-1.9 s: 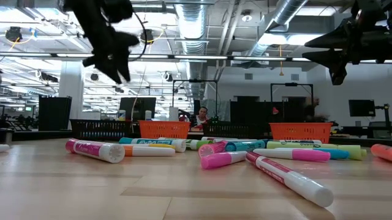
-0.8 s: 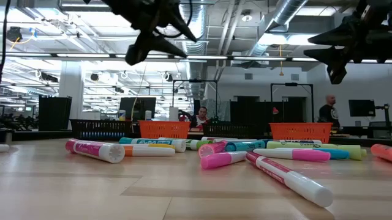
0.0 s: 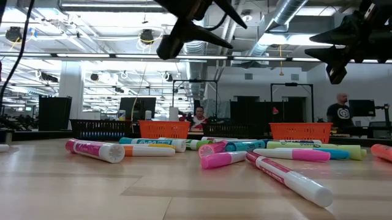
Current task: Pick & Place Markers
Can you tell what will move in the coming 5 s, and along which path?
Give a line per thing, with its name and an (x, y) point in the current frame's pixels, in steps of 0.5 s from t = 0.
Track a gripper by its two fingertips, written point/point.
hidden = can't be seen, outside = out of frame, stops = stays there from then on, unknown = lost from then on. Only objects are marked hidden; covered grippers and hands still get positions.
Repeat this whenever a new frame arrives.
robot's left gripper: (235, 44)/(247, 25) (225, 71)/(241, 54) (237, 81)/(257, 66) (230, 94)/(245, 85) (232, 91)/(247, 82) (232, 91)/(247, 82) (226, 97)/(246, 86) (223, 99)/(257, 78) (207, 122)/(239, 107) (204, 149)/(240, 135) (201, 152)/(238, 139)
robot's right gripper: (308, 43)/(304, 52) (311, 49)/(307, 58) (312, 57)/(308, 66) stops

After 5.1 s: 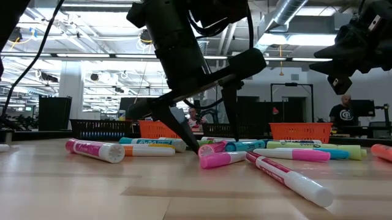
pink highlighter: (215, 149) (215, 149) (214, 149) (205, 149) (198, 149) (203, 136) (202, 95) (201, 55) (212, 30) (196, 42) (160, 75)
blue highlighter: (247, 146) (247, 146) (247, 146) (247, 146) (245, 146) (235, 145) stops
robot's left gripper: (201, 152)/(238, 139) (200, 152)/(238, 139) (185, 158)/(217, 150) (189, 158)/(212, 152) (195, 157)/(205, 154) (201, 139)/(211, 136) (209, 58)/(217, 52) (199, 51)/(206, 46) (206, 37)/(211, 33) (207, 34)/(212, 31) (161, 73)/(164, 74)

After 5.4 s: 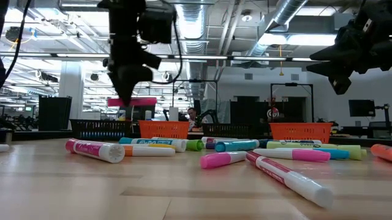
pink highlighter: (132, 102) (122, 106) (113, 111) (108, 118) (107, 126) (107, 127) (107, 133) stops
robot's left gripper: (125, 103)/(126, 105) (105, 87)/(107, 88) (101, 103)/(102, 104) (99, 124)/(100, 125) (100, 126)/(101, 126) (101, 126)/(102, 127) (98, 126)/(100, 127) (104, 94)/(111, 92) (147, 33)/(153, 20) (178, 28)/(185, 13) (179, 31)/(186, 16)
robot's right gripper: (309, 61)/(306, 69) (309, 62)/(306, 70) (309, 62)/(306, 69) (309, 62)/(306, 69) (309, 62)/(306, 69) (308, 59)/(305, 66) (308, 59)/(305, 66) (307, 49)/(304, 57) (313, 43)/(307, 52) (325, 42)/(316, 51) (331, 44)/(319, 53)

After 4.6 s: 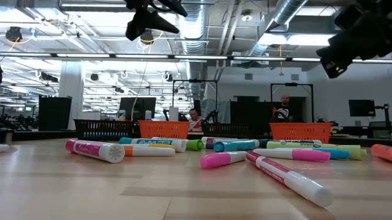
orange highlighter: (388, 153) (388, 153) (388, 153) (388, 153) (388, 153) (388, 153) (388, 153) (388, 153) (383, 153) (375, 153) (382, 139)
robot's right gripper: (327, 45)/(318, 54) (321, 35)/(309, 44) (262, 28)/(257, 37) (246, 30)/(242, 40) (332, 65)/(318, 76) outside/(387, 105) outside/(377, 142) outside/(365, 145) outside/(368, 162) outside/(380, 166) outside

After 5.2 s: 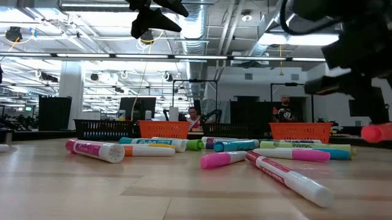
orange highlighter: (386, 131) (365, 70) (318, 64) (270, 58) (232, 54) hidden hidden hidden hidden hidden hidden
robot's left gripper: (182, 29)/(188, 16) (182, 28)/(188, 14) (182, 22)/(184, 5) (164, 4)/outside (144, 11)/outside (150, 13)/outside outside outside outside outside outside
robot's right gripper: outside (373, 77)/(362, 80) (268, 57)/(263, 61) (251, 58)/(247, 61) (240, 34)/(237, 39) outside outside outside outside outside outside

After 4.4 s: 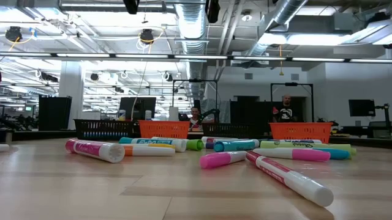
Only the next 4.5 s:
orange highlighter: hidden hidden hidden hidden hidden hidden (164, 2) (149, 34) (131, 75) (123, 97)
robot's left gripper: outside outside outside outside outside outside outside (154, 31)/(155, 27) (138, 84)/(140, 82) (130, 107)/(132, 106)
robot's right gripper: outside outside outside outside outside outside outside outside/(174, 0) outside (192, 0)/(190, 9)

